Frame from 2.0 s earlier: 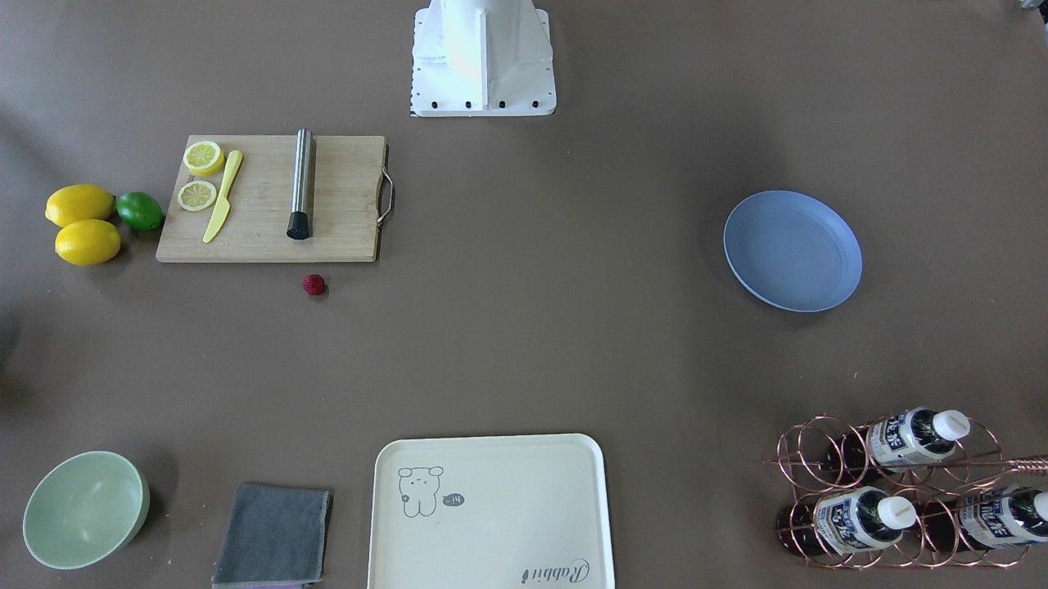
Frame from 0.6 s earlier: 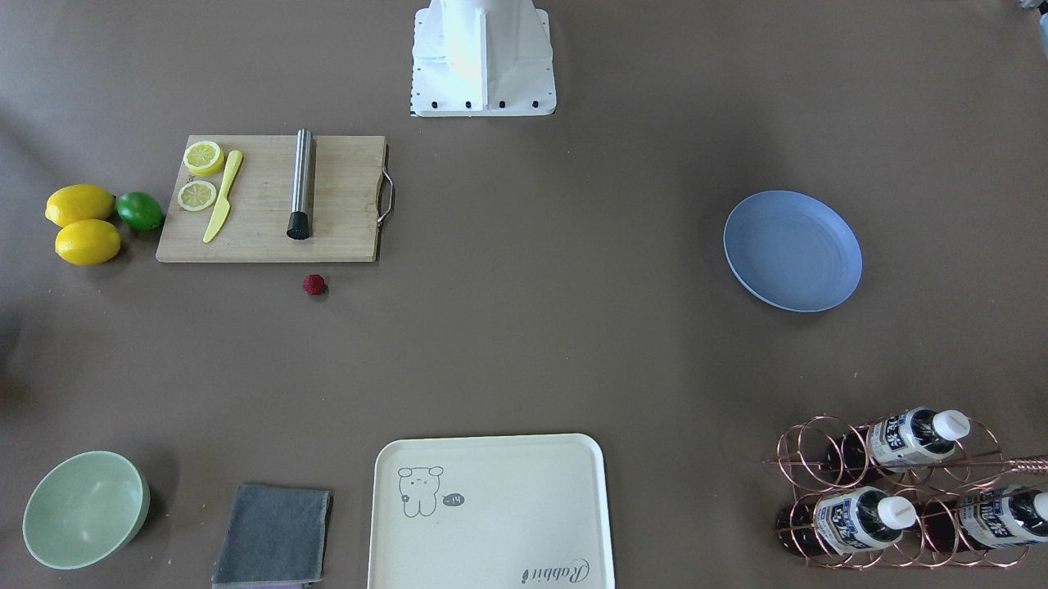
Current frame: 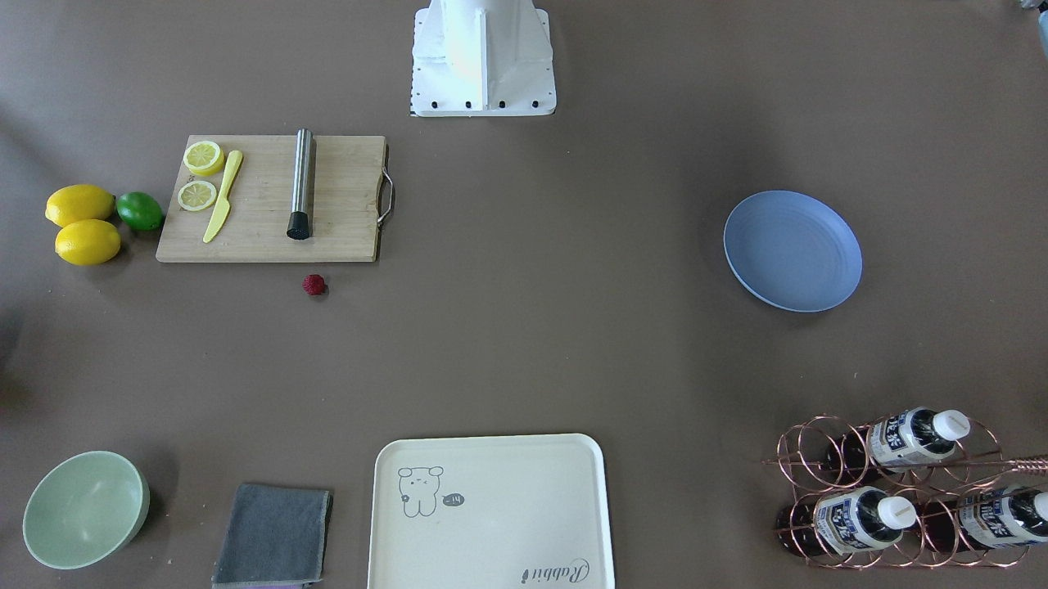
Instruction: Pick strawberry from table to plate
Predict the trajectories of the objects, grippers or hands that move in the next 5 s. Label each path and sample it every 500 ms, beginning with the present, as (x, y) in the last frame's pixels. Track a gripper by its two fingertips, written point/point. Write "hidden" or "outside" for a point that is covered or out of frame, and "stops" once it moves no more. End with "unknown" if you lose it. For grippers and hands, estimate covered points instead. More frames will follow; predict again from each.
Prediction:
blue plate: (792, 250) (792, 250) (792, 250) (792, 250) (792, 250) (792, 250) (792, 250) (792, 250) (791, 252) (788, 255) (687, 253)
robot's left gripper: outside outside outside outside/(1009, 206) (955, 229)/(900, 225) (894, 248)/(846, 244) (877, 255)/(833, 250) (871, 262)/(832, 258) (865, 264)/(835, 262) (848, 263)/(842, 262) (825, 257)/(823, 257)

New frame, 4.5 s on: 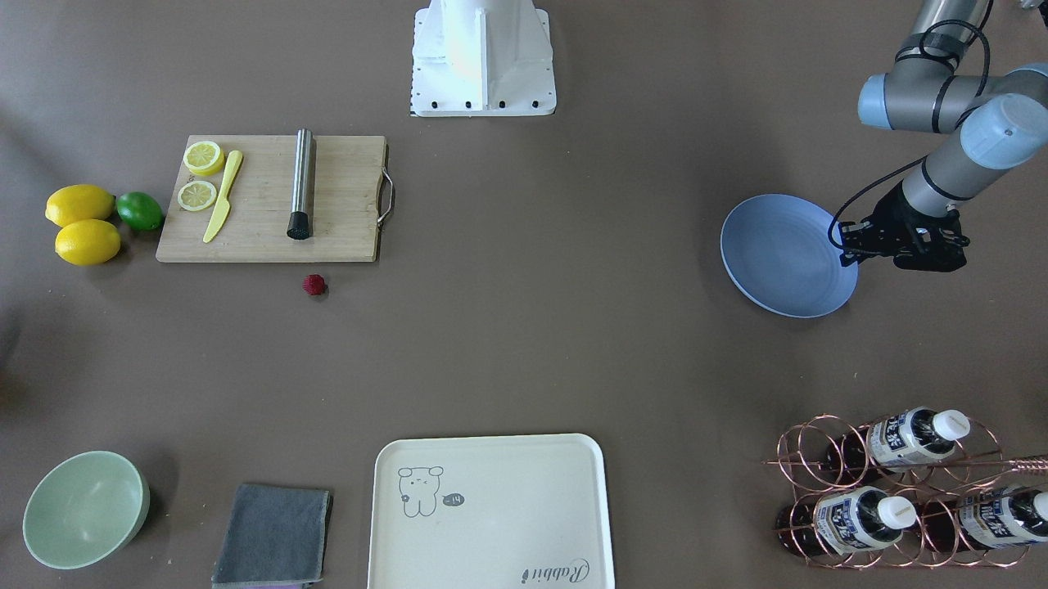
blue plate: (789, 255) (688, 253) (587, 251) (502, 250) (490, 257) stops
red strawberry: (314, 285) (314, 285) (314, 285) (314, 285) (314, 285) (314, 285) (314, 285) (314, 285) (317, 285) (322, 286) (403, 257)
robot's left gripper: (848, 263)/(843, 263) (826, 257)/(823, 257) (704, 252)/(701, 252) (564, 247)/(561, 247) (550, 260)/(547, 260) (573, 269)/(539, 267) (605, 266)/(564, 263) (636, 259)/(594, 255) (638, 256)/(597, 252) (667, 253)/(625, 249) (784, 271)/(741, 263)
robot's right gripper: outside outside outside outside (40, 256)/outside (227, 256)/(166, 267) (323, 263)/(267, 272) (340, 277)/(290, 284) (326, 286)/(303, 289) (338, 287)/(318, 290) (419, 257)/(399, 259)

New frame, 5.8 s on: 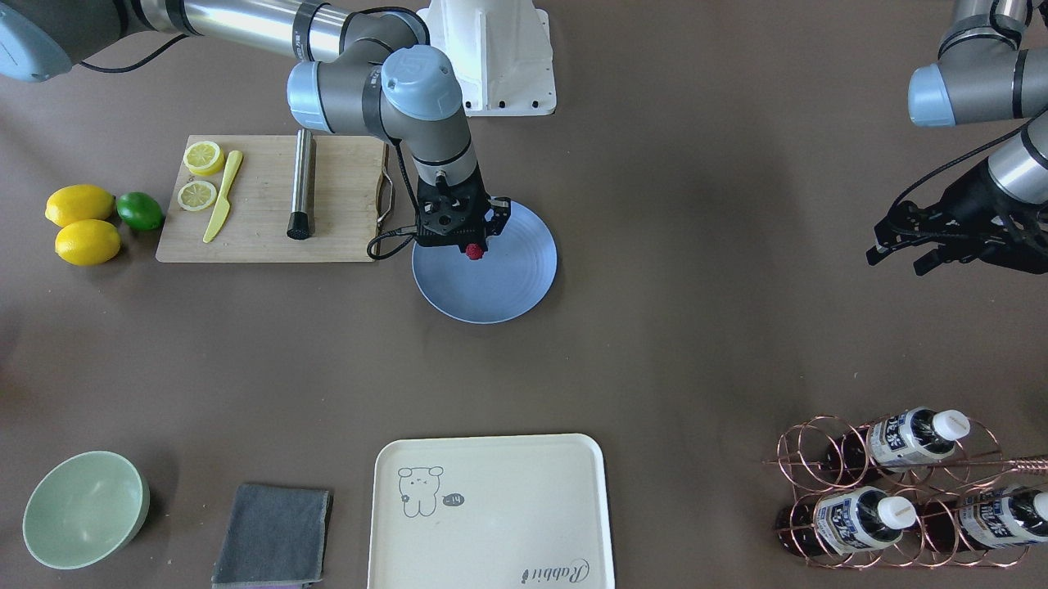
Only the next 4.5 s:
robot's left gripper: (913, 271)/(869, 261) (927, 262)/(882, 253) (928, 259)/(883, 250) (954, 249)/(907, 241) (1046, 240)/(995, 230) outside/(1015, 224) outside/(1041, 209) outside outside outside
robot's right gripper: (487, 253)/(468, 255) (493, 263)/(474, 265) (507, 255)/(458, 260) (393, 238)/(328, 245) (152, 256)/(79, 271) outside outside outside outside outside

